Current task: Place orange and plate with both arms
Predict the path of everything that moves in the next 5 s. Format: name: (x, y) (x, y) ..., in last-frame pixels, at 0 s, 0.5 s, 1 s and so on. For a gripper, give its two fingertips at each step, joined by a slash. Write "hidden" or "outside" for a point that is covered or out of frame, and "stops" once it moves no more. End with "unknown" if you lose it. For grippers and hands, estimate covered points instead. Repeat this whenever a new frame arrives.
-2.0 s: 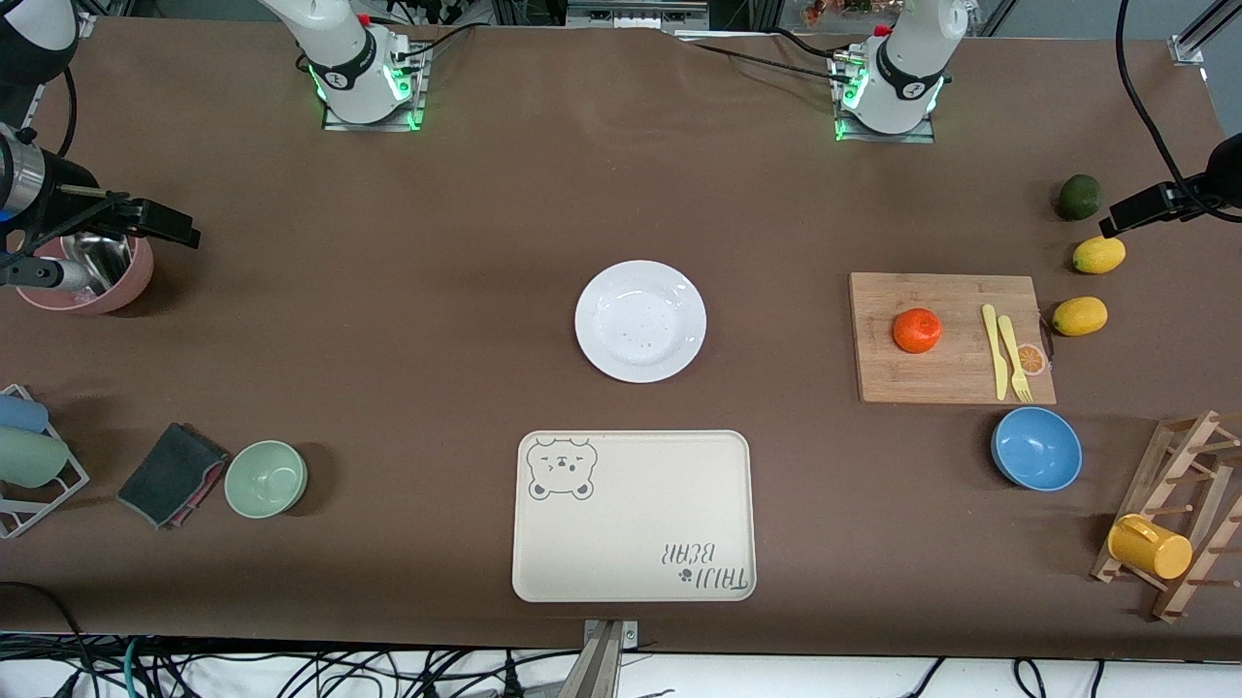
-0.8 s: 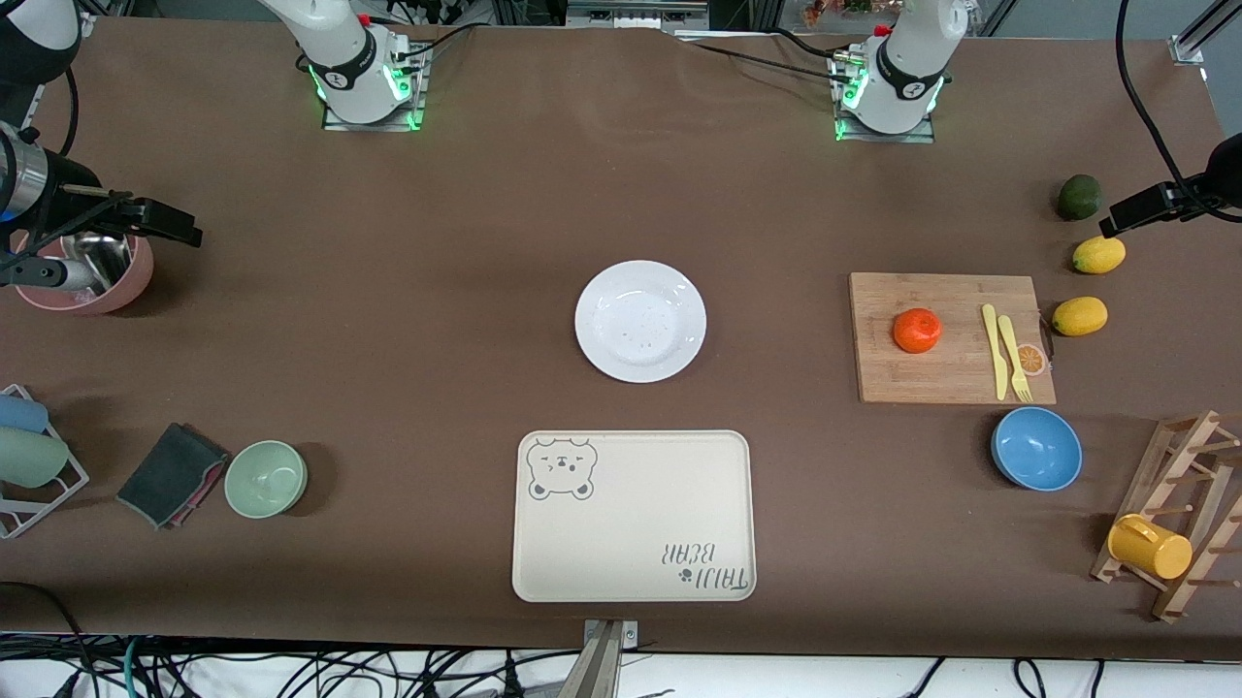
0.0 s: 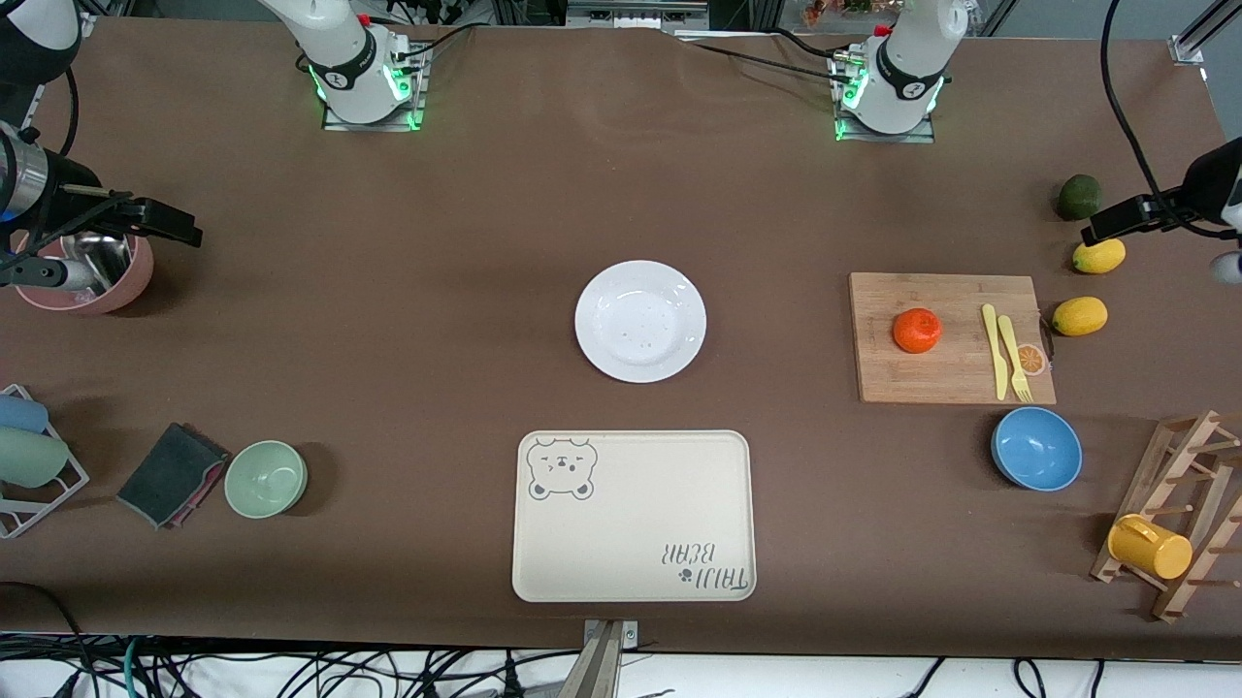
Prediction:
orange: (916, 330) (916, 330) (916, 330) (916, 330) (916, 330) (909, 330) (883, 330) (842, 325) (739, 316) (664, 328) (651, 323)
robot's left gripper: (1087, 237)/(1158, 223) (997, 260)/(1066, 256) (924, 306)/(979, 303) (902, 311)/(952, 308) (894, 324)/(943, 321) (897, 334)/(936, 331) (897, 337)/(937, 334) (817, 325)/(858, 322) (699, 312)/(738, 304) (645, 331)/(681, 318) (630, 332)/(665, 316)

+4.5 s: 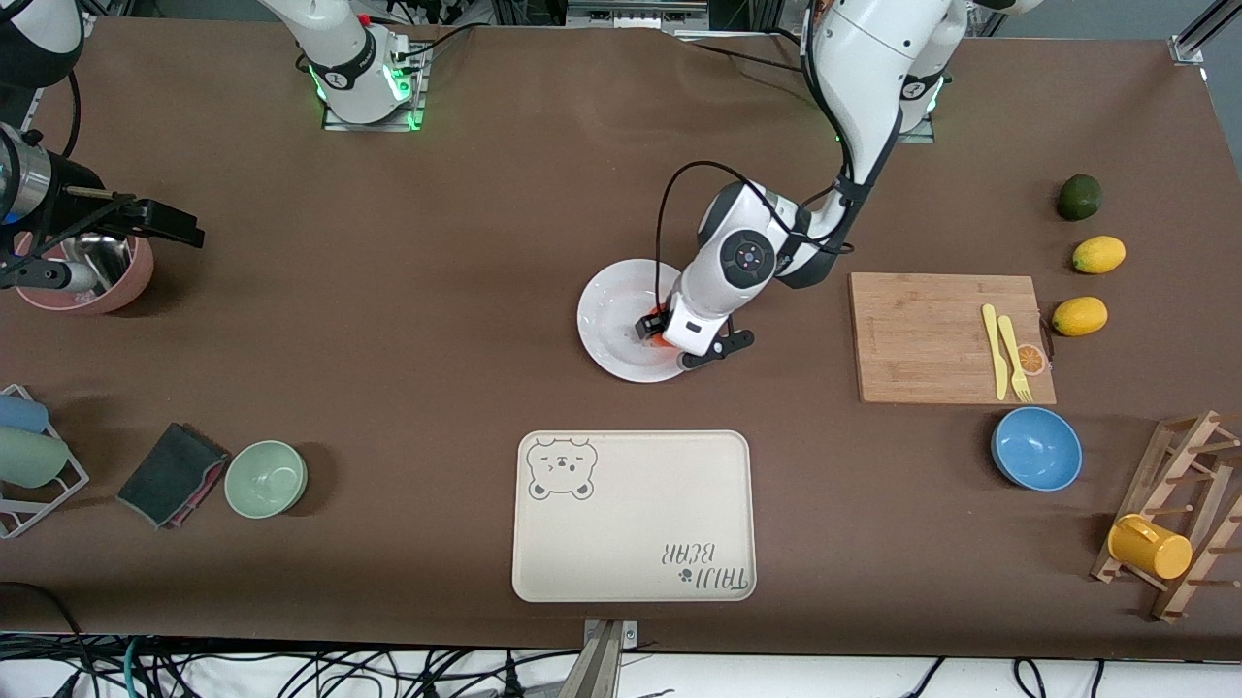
robot's left gripper: (645, 331)/(681, 318) (630, 332)/(665, 316) (623, 325)/(657, 308) (622, 328)/(664, 308) (709, 337)/(752, 306) (903, 281)/(962, 261) (1093, 228)/(1164, 223) (1079, 227)/(1151, 222) (1092, 241)/(1167, 236) (1083, 196)/(1166, 197) (1071, 198)/(1154, 200)
robot's right gripper: (129, 233)/(198, 240) (133, 235)/(202, 241) (154, 243)/(223, 244) (175, 248)/(244, 246) (202, 246)/(270, 241) (257, 250)/(317, 241) (344, 274)/(393, 268) (424, 284)/(461, 280) (491, 310)/(521, 309) (512, 320)/(542, 317) (525, 326)/(556, 323)

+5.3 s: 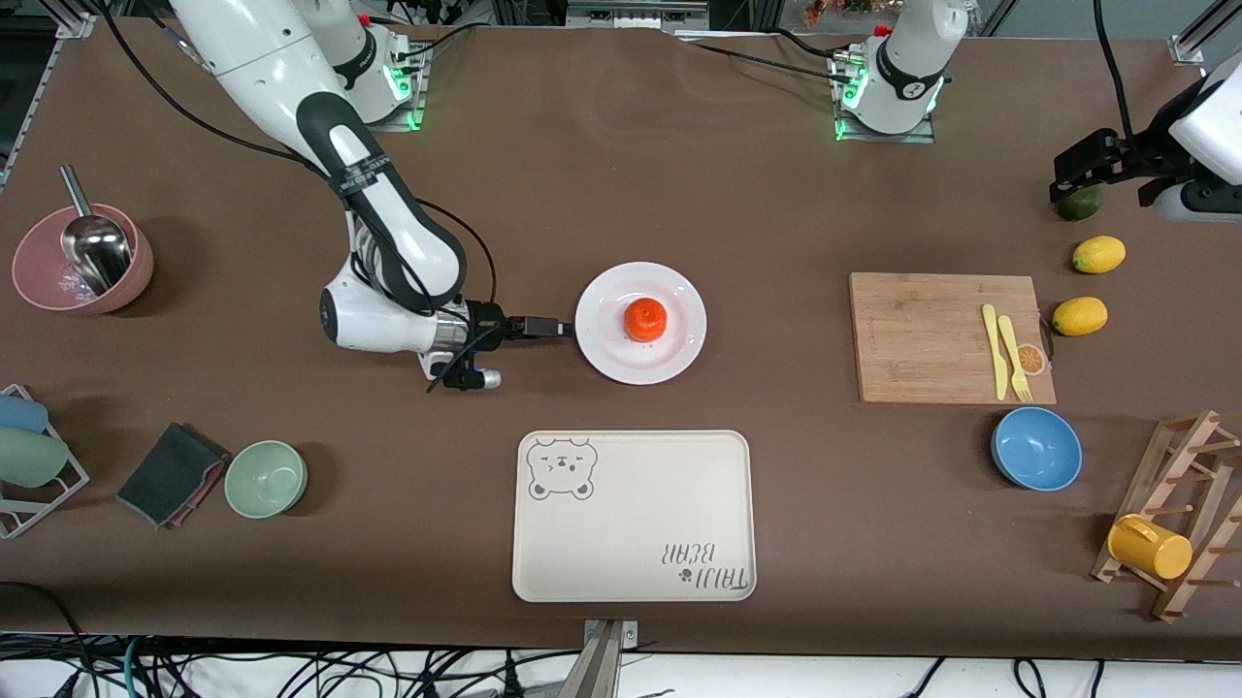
orange: (644, 320) (644, 320) (644, 320) (649, 324) (666, 338) (671, 349) (675, 360) (676, 377) (654, 422) (632, 468) (622, 499)
white plate: (640, 322) (640, 322) (640, 322) (644, 322) (654, 326) (652, 340) (651, 354) (647, 372) (626, 416) (605, 460) (595, 489)
robot's left gripper: (1056, 194)/(1138, 198) (1066, 191)/(1148, 193) (1073, 193)/(1154, 194) (1073, 193)/(1154, 194) (1071, 193)/(1152, 194) (1054, 192)/(1136, 196) (1039, 192)/(1121, 197) (1040, 192)/(1122, 197) (1041, 192)/(1123, 197) (1080, 196)/(1161, 195) (1086, 198)/(1166, 197)
robot's right gripper: (539, 332)/(570, 330) (555, 340)/(587, 338) (569, 340)/(602, 336) (586, 336)/(607, 332) (598, 336)/(600, 335) (598, 337)/(600, 336) (599, 356)/(600, 355) (589, 370)/(590, 370) (571, 404)/(572, 404) (537, 449)/(538, 449) (534, 476)/(535, 477)

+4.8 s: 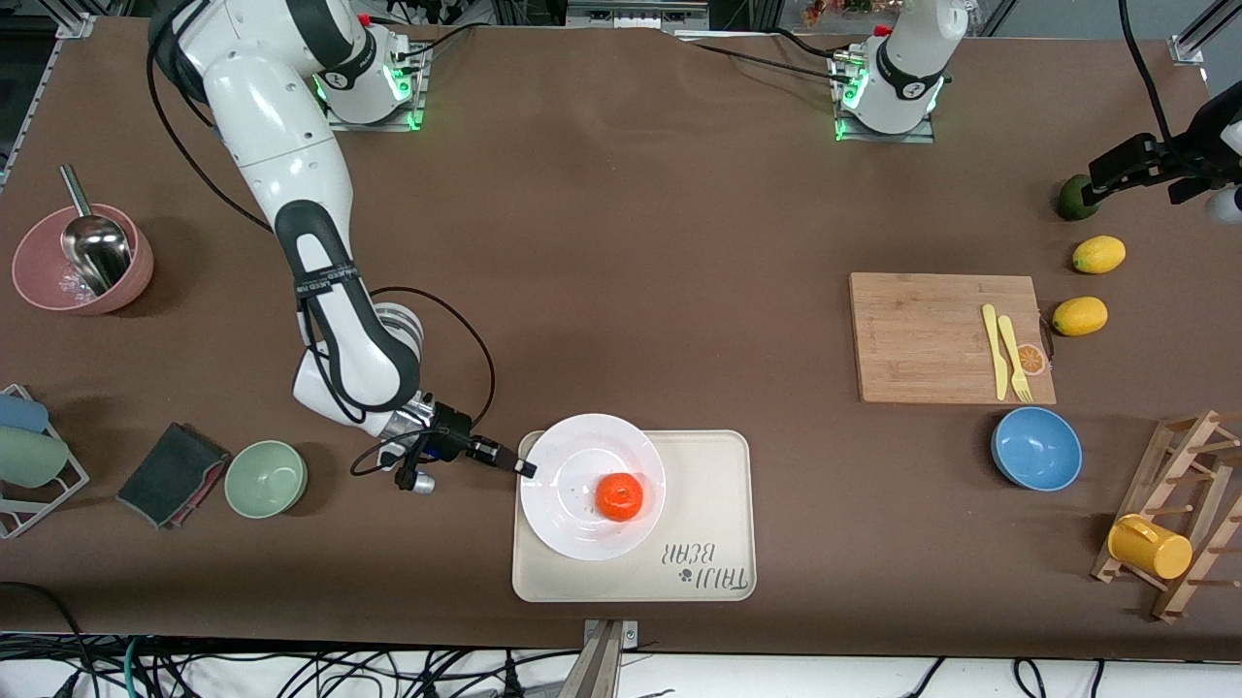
orange: (619, 496) (626, 503) (633, 510) (640, 507) stops
white plate: (592, 487) (601, 492) (609, 496) (616, 494) stops
robot's right gripper: (533, 470)/(534, 471) (538, 481)/(539, 481) (551, 479)/(552, 480) (560, 474)/(566, 475) (539, 481)/(562, 483) (518, 477)/(543, 474) (431, 419)/(457, 409) (348, 364)/(382, 346) (271, 312)/(323, 289) (217, 256)/(284, 239) (149, 240)/(222, 228)

